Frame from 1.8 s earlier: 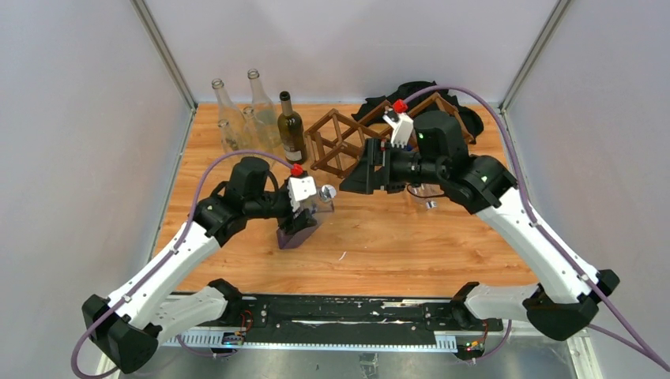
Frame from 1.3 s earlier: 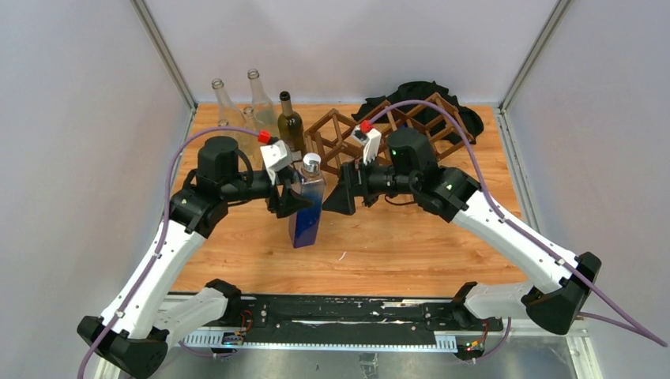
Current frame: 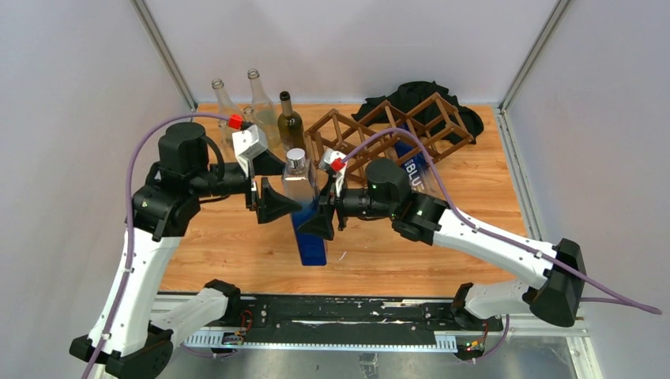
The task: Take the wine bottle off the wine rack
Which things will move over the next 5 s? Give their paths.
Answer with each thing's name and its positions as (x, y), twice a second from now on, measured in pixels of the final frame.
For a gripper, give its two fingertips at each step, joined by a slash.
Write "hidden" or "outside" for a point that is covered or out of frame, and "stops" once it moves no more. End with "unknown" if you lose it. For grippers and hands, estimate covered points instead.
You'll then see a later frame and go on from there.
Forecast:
blue square glass bottle: (306, 209) (294, 186) (278, 162) (274, 156) stops
blue square glass bottle: (414, 166) (414, 166) (414, 166) (414, 166) (414, 166) (414, 166) (414, 166) (414, 166) (413, 167) (412, 173) (416, 201)
robot's left gripper: (294, 171)/(303, 203) (216, 135)/(246, 148) (178, 143)/(211, 145) (185, 147)/(217, 151) (190, 149)/(221, 153) (193, 153)/(224, 158) (197, 156)/(226, 160) (197, 156)/(227, 161) (200, 156)/(228, 161) (229, 161)/(253, 173) (266, 168)/(283, 193)
robot's right gripper: (298, 226)/(306, 206) (289, 193)/(305, 178) (266, 164)/(283, 152) (264, 161)/(281, 150) (260, 149)/(285, 134) (317, 156)/(347, 142) (410, 174)/(441, 177) (416, 176)/(443, 185) (406, 183)/(427, 191) (410, 189)/(425, 196) (416, 217)/(431, 225)

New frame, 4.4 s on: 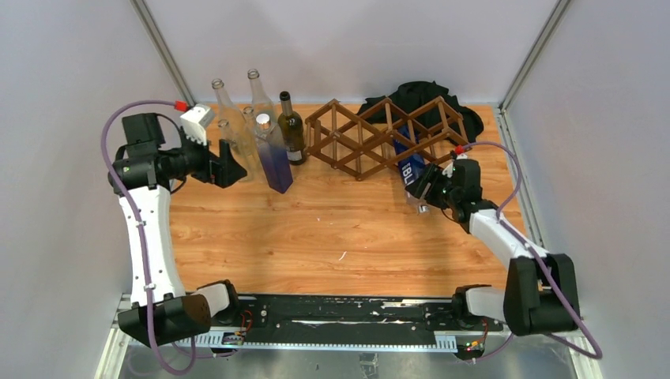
blue square glass bottle: (411, 169) (415, 197) (411, 218) (401, 234) (354, 219) (327, 226) (324, 225) (307, 224) (308, 221) (311, 220) (316, 211)
robot's left gripper: (222, 160)/(247, 171) (260, 166)/(278, 188) (285, 176)/(295, 208) (299, 188)/(298, 226) (310, 193)/(310, 230) (308, 198)/(309, 235) (308, 208)/(307, 232) (305, 215)/(308, 238) (307, 201)/(313, 221) (313, 212)/(315, 230) (307, 200)/(312, 228)
robot's right gripper: (408, 188)/(424, 194) (415, 212)/(430, 220) (420, 240)/(434, 250) (408, 246)/(421, 257) (363, 228)/(378, 234) (320, 227)/(336, 229) (314, 225)/(331, 227) (332, 201)/(350, 195) (341, 208)/(356, 196) (313, 211)/(323, 191) (305, 210)/(314, 194)

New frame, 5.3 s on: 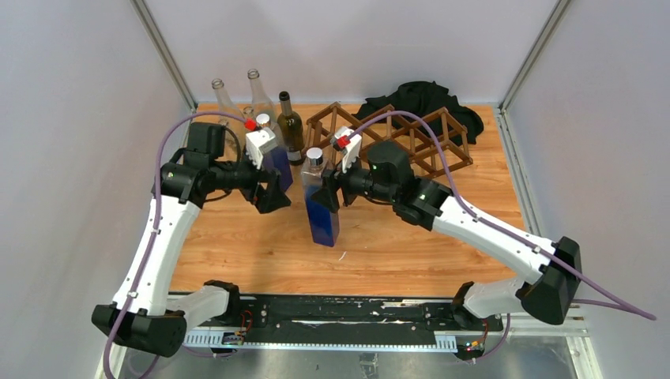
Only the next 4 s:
blue square glass bottle: (320, 201) (306, 183) (298, 174) stops
robot's left gripper: (274, 180)/(291, 201) (217, 172)/(245, 183) (215, 170)/(244, 180) (214, 165)/(244, 175) (213, 161)/(243, 170) (227, 177)/(255, 182) (237, 175)/(263, 180) (241, 181)/(268, 187) (237, 181)/(265, 186)
robot's right gripper: (310, 196)/(325, 180) (293, 177)/(310, 163) (287, 167)/(304, 155) (288, 168)/(311, 151) (310, 156)/(338, 139) (437, 162)/(472, 171) (473, 198)/(503, 212) (463, 195)/(492, 207) (448, 192)/(478, 197)

